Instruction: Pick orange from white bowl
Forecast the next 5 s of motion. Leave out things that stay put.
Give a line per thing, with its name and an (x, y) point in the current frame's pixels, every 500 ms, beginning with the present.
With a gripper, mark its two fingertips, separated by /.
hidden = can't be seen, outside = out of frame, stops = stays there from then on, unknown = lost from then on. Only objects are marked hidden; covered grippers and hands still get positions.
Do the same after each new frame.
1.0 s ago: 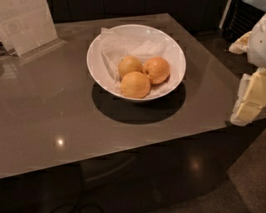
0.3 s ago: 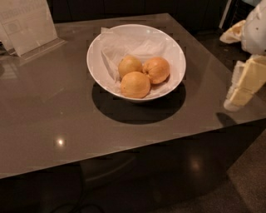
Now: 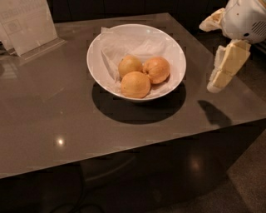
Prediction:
robot gripper: (212, 89)/(201, 27) (195, 77)/(183, 22) (185, 77)/(173, 25) (170, 77)/(160, 35) (165, 76)/(158, 42) (163, 77)/(154, 44) (161, 82)/(150, 44) (157, 85)/(147, 51) (156, 87)/(146, 56) (156, 88)/(148, 59) (158, 89)/(150, 61)

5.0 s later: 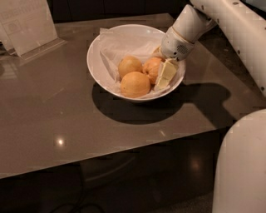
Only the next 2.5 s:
orange: (156, 70) (155, 72) (156, 72) (158, 66) (156, 55) (164, 57)
robot gripper: (158, 89)/(150, 61) (157, 86)/(152, 63) (159, 84)/(154, 62) (160, 82)/(154, 56) (158, 72)/(151, 45) (165, 75)/(159, 47)

